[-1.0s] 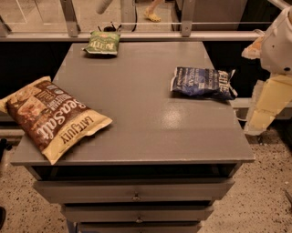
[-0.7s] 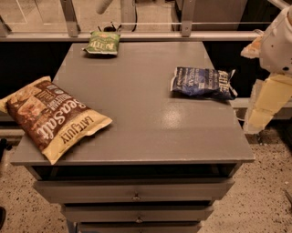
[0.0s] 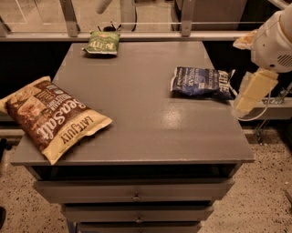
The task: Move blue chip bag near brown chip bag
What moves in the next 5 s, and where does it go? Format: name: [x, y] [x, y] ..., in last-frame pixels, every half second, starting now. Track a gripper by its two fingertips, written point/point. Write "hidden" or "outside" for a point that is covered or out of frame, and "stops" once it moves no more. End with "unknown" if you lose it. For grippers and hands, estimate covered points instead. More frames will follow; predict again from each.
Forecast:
blue chip bag: [203, 83] [203, 83] [203, 83] [203, 83] [202, 83] [201, 82] [199, 81] [182, 77] [157, 71] [132, 79] [117, 88]
robot gripper: [234, 45]/[236, 115] [223, 41]/[216, 99] [220, 43]/[210, 95] [220, 46]/[207, 92] [216, 52]/[205, 90] [211, 60]/[202, 87] [206, 67]/[198, 84] [188, 63]/[182, 78] [163, 56]/[158, 71] [138, 64]/[133, 79] [123, 72]/[119, 88]

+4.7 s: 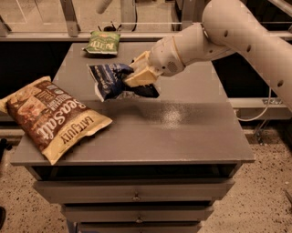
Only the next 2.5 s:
blue chip bag: [123, 82] [114, 91] [104, 99] stops
robot gripper: [129, 66]/[125, 82] [120, 74]/[116, 91] [110, 82]/[107, 100] [114, 71]/[118, 116] [136, 59]/[141, 114] [152, 54]/[157, 108]

